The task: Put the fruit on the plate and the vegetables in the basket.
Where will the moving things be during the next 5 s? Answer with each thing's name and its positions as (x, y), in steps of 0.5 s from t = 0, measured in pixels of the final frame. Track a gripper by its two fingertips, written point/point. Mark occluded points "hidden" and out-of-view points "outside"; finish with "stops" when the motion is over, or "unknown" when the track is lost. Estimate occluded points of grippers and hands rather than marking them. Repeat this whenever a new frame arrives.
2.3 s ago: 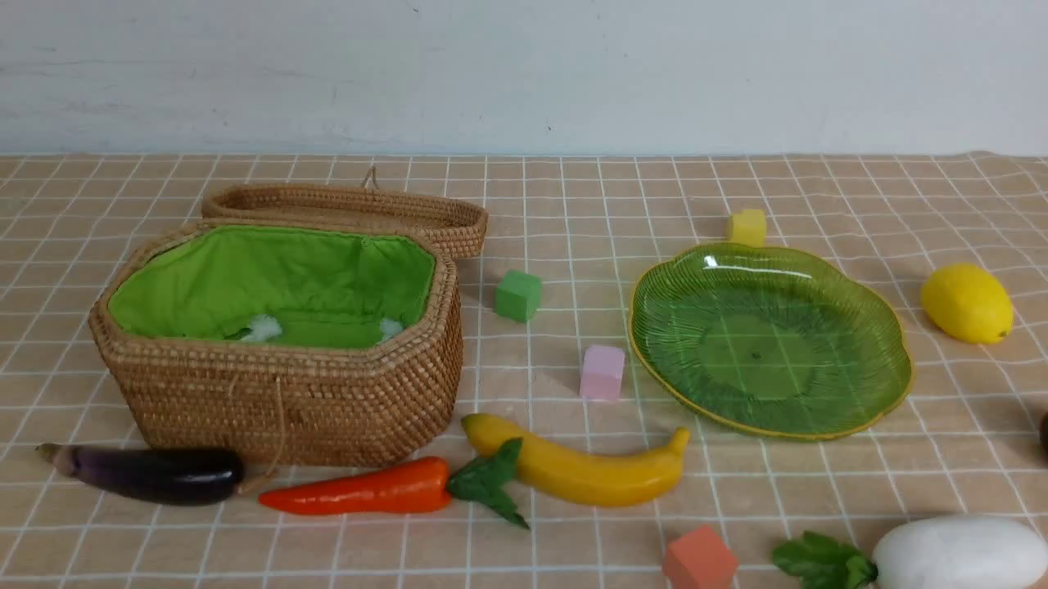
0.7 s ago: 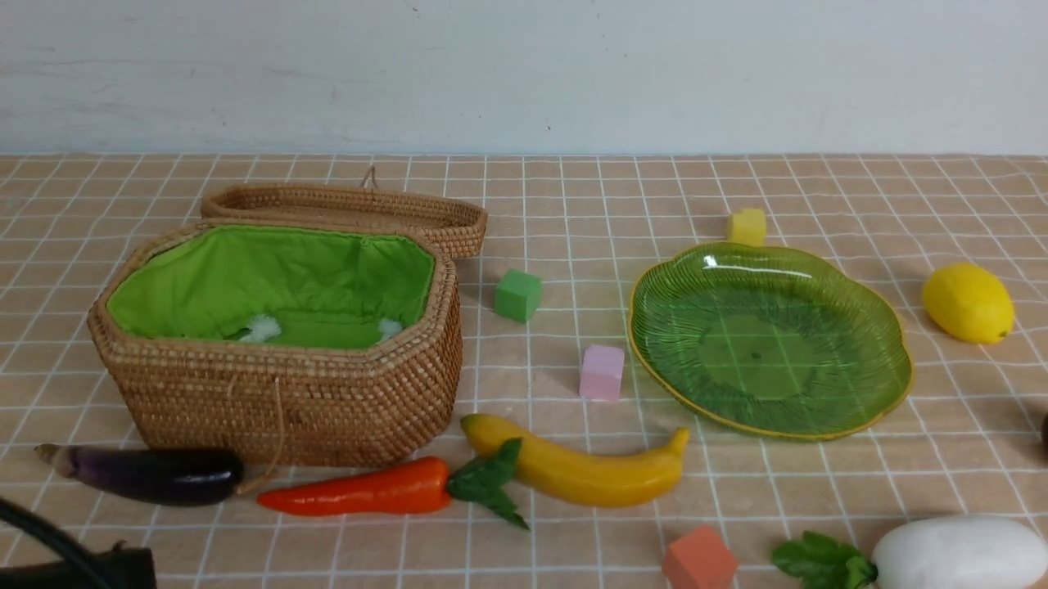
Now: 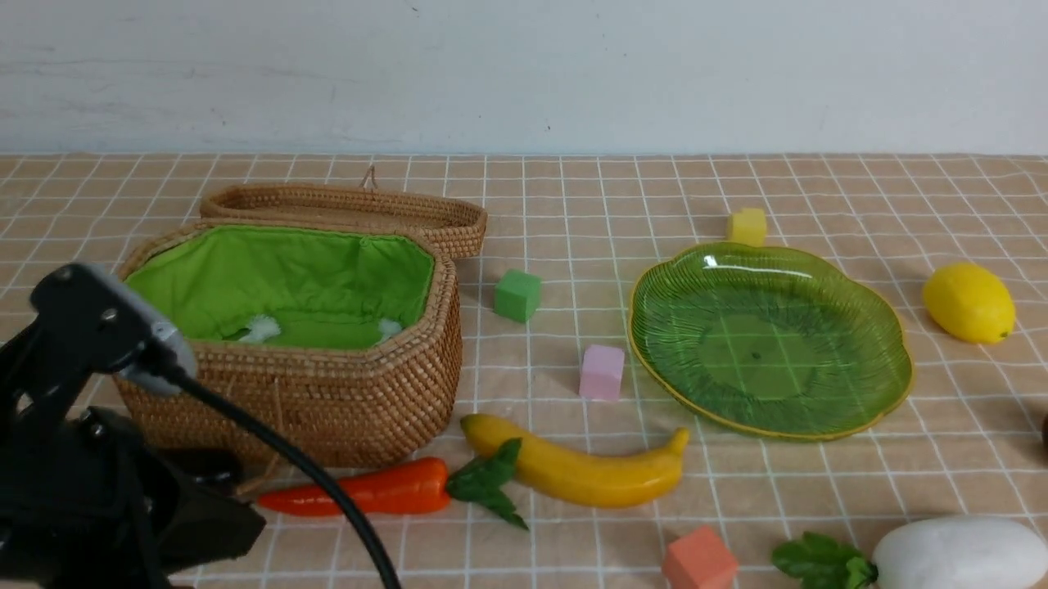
purple eggplant: (147, 474) (147, 474) (147, 474) (150, 472) (147, 469) (158, 463) (180, 455) (169, 381) (290, 245) hidden hidden
robot's left gripper: (248, 535)/(248, 535) (105, 496)/(106, 498) (19, 440)/(37, 500) (55, 427)/(58, 494) (64, 441)/(64, 483) (52, 511)/(49, 534) (46, 473)/(46, 488) (0, 387)/(1, 404) (196, 250)/(200, 264) (145, 210)/(209, 272) (379, 494)/(395, 536)

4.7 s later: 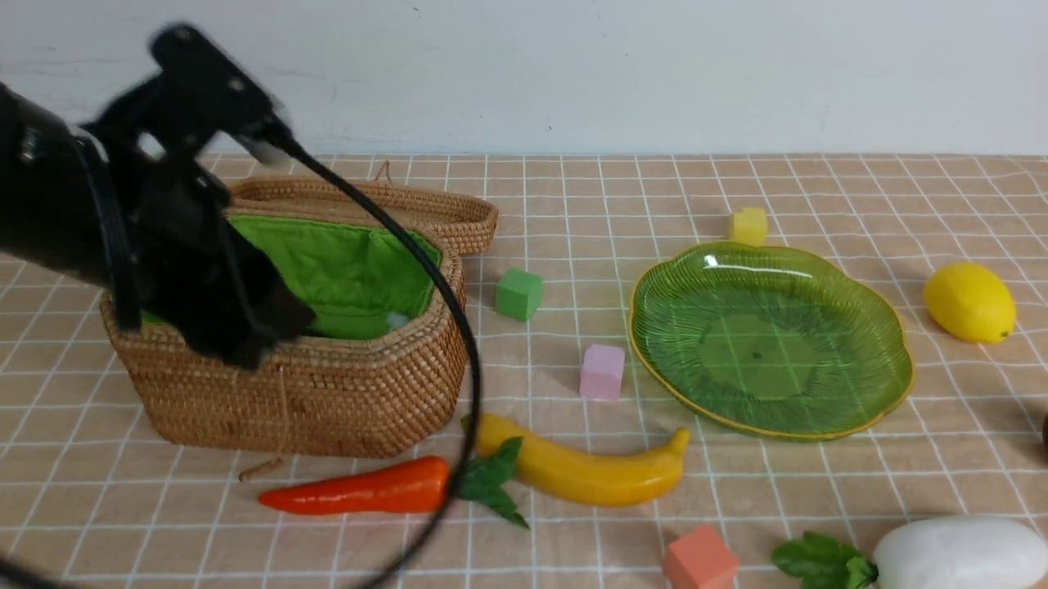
orange carrot with leaves: (398, 486) (398, 486) (398, 486) (388, 505) (355, 523) (292, 291) (310, 295) (322, 307) stops
yellow banana: (576, 468) (576, 468) (576, 468) (576, 468) (576, 468) (576, 468) (576, 468) (576, 468) (576, 468) (573, 452) (740, 273)
robot's left gripper: (265, 280)/(302, 324) (438, 496)/(445, 557) (453, 455)/(459, 532) (427, 467)/(432, 541) (403, 507)/(409, 562) (309, 226)/(331, 282) (294, 205)/(342, 283) (293, 272)/(294, 272) (88, 527)/(88, 527) (54, 536)/(54, 536) (130, 463)/(130, 463)
robot's right gripper: outside outside outside outside outside outside (1029, 410)/(1033, 406) (809, 414)/(814, 411) (586, 491)/(595, 455) (555, 489)/(563, 455) (678, 282)/(707, 265)

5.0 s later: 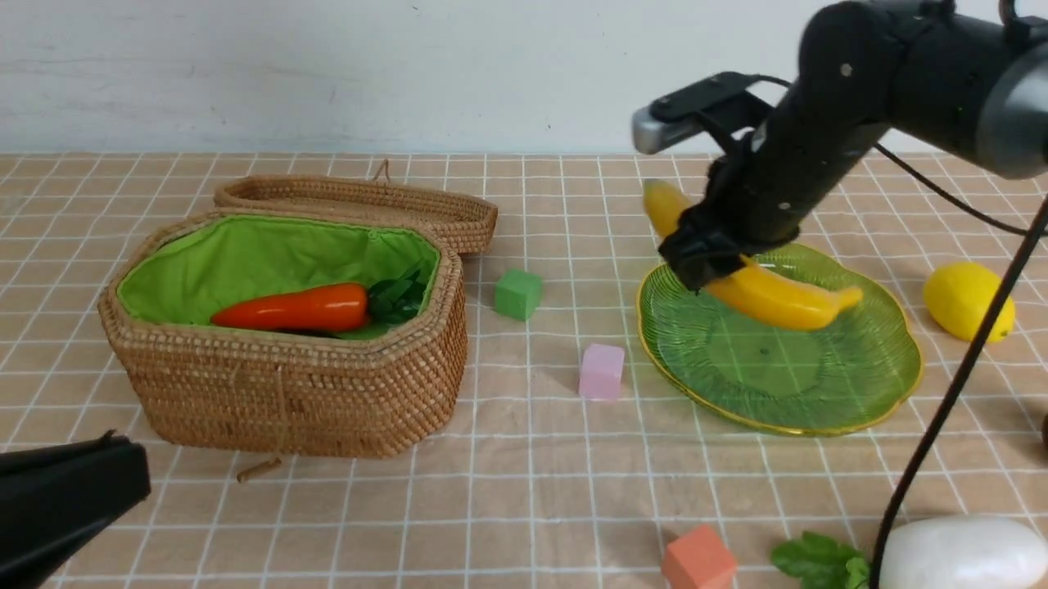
yellow banana: (740, 273) (775, 321) (738, 358) stops
white radish with leaves: (930, 556) (930, 556) (930, 556) (924, 554) (852, 530) (627, 451) (401, 371) (311, 339) stops
dark purple round fruit: (1046, 435) (1046, 435) (1046, 435) hidden hidden hidden hidden hidden (1046, 435) (1024, 403) (1003, 371)
robot's left gripper: (130, 463)/(130, 463) (184, 486)/(185, 486) (192, 499)/(192, 500) (196, 511)/(197, 512) (194, 516)/(195, 518) (151, 438)/(153, 439) (20, 339)/(23, 339) (126, 343)/(129, 344) (169, 379)/(172, 381) stops
robot's right gripper: (678, 282)/(707, 265) (721, 309)/(759, 301) (868, 391)/(910, 355) outside/(964, 525) outside/(936, 549) (602, 329)/(649, 284) (280, 245)/(335, 194) (561, 115)/(583, 97) outside outside (1039, 451)/outside

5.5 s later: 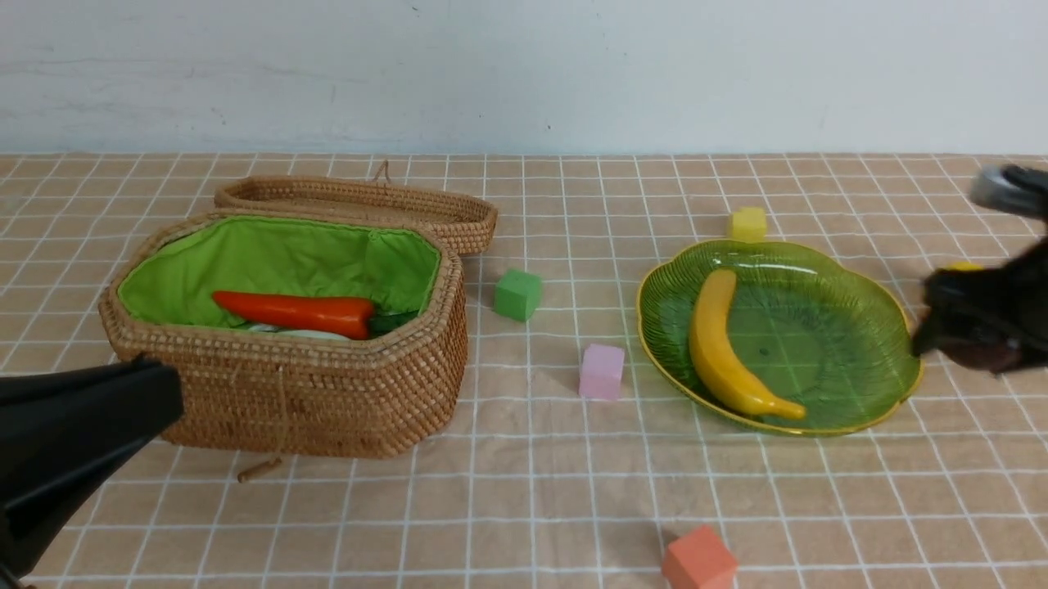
dark purple round fruit: (981, 339) (825, 328) (812, 348) (808, 341) (806, 342) (807, 342) (809, 353) stops
yellow lemon: (968, 303) (968, 303) (968, 303) (970, 292) (976, 267) (838, 280) (811, 296) stops
robot's left gripper: (169, 386)/(171, 387) (172, 376)/(175, 378) (179, 354)/(181, 355) (179, 354)/(181, 356) (178, 365)/(180, 367) (178, 366)/(181, 367) (154, 386)/(154, 386) (174, 563)/(174, 563) (174, 581)/(174, 581) stops
robot's right gripper: (918, 350)/(992, 365) (765, 343)/(837, 346) (979, 241)/(1046, 246) (922, 324)/(992, 319) (919, 281)/(983, 280) (802, 287)/(863, 286) (953, 200)/(980, 198) outside outside outside outside

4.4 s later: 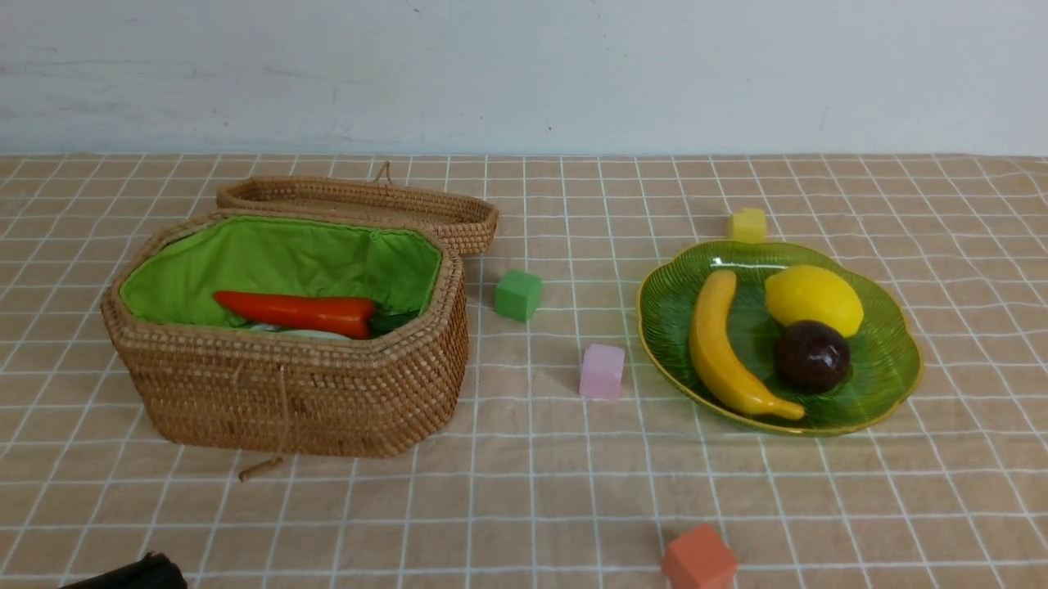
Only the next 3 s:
robot's left gripper: (173, 582)/(173, 582) (173, 582)/(174, 582) (173, 581)/(174, 583) (114, 532)/(114, 532) outside stops

